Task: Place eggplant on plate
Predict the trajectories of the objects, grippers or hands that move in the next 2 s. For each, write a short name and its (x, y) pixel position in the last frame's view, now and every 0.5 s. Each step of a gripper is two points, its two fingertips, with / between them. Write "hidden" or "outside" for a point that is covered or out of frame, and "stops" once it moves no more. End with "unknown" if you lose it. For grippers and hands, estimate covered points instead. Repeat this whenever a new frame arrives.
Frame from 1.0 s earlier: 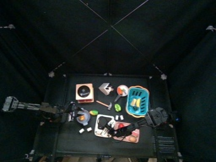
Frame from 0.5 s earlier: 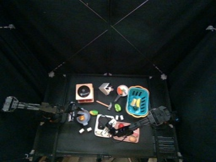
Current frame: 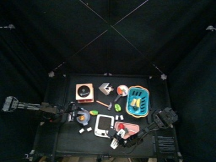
robot's right gripper: (111, 141)/(114, 135) (117, 142)/(121, 136) (121, 142)/(125, 136) (121, 139)/(124, 133) (120, 140)/(124, 133)

